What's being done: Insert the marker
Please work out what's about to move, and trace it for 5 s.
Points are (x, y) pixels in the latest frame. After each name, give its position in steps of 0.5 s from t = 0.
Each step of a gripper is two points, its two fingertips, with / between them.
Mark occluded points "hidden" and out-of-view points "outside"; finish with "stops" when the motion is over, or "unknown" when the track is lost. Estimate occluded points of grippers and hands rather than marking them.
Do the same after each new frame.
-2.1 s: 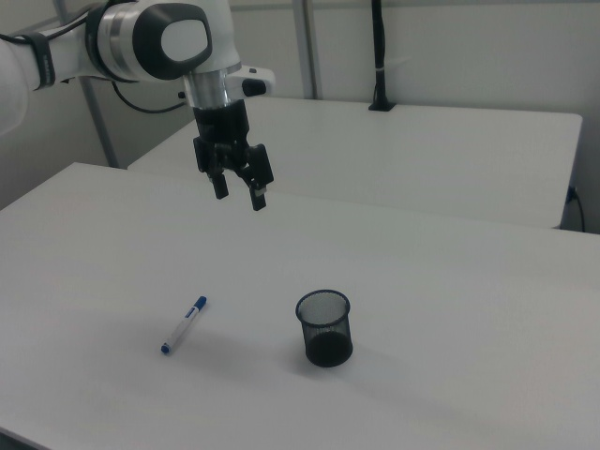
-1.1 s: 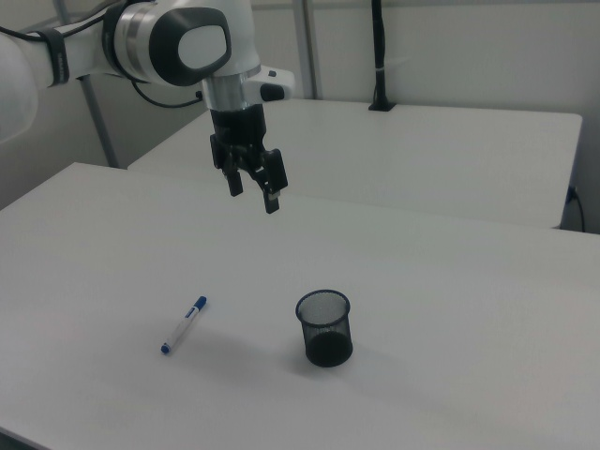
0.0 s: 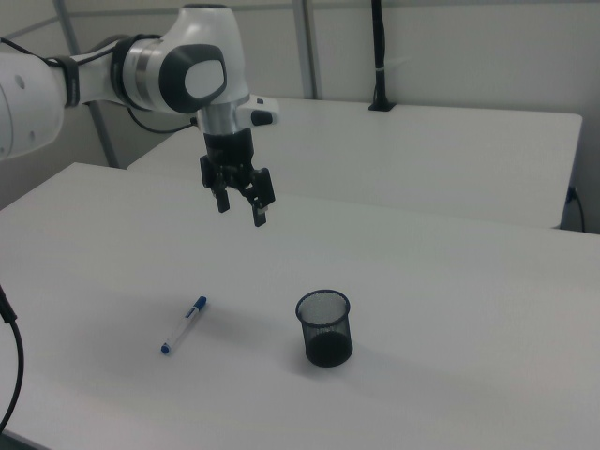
blue and white marker: (185, 324) (185, 324) (185, 324) (185, 324) (183, 324) (181, 324) (179, 323) (177, 323) (176, 320) (177, 312) (224, 263)
gripper: (260, 225)/(227, 213) (242, 243)/(209, 232) (202, 272)/(166, 266) (197, 296)/(167, 290) (199, 304)/(176, 300) (198, 304)/(179, 301) (193, 304)/(184, 303) (194, 307)/(183, 305) (191, 307)/(183, 306) (191, 298)/(184, 297) (211, 234)/(204, 233)

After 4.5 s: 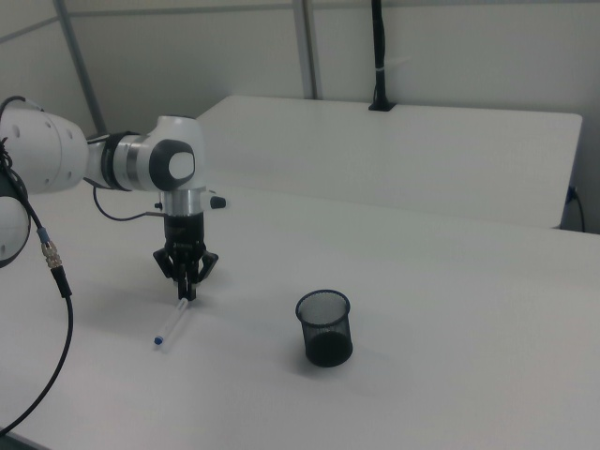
blue and white marker: (174, 315) (222, 265) (268, 217) (294, 232) (319, 247) (339, 261) (336, 271) (333, 281) (332, 295) (332, 310) (332, 322)
gripper: (191, 300)/(184, 299) (209, 238)/(202, 237) (286, 193)/(279, 191) (364, 175)/(356, 173) (368, 208)/(361, 205) (358, 235)/(351, 232) (354, 255)/(346, 252) (348, 258)/(341, 255) (352, 262)/(330, 252) (341, 268)/(304, 252) (240, 228)/(200, 215)

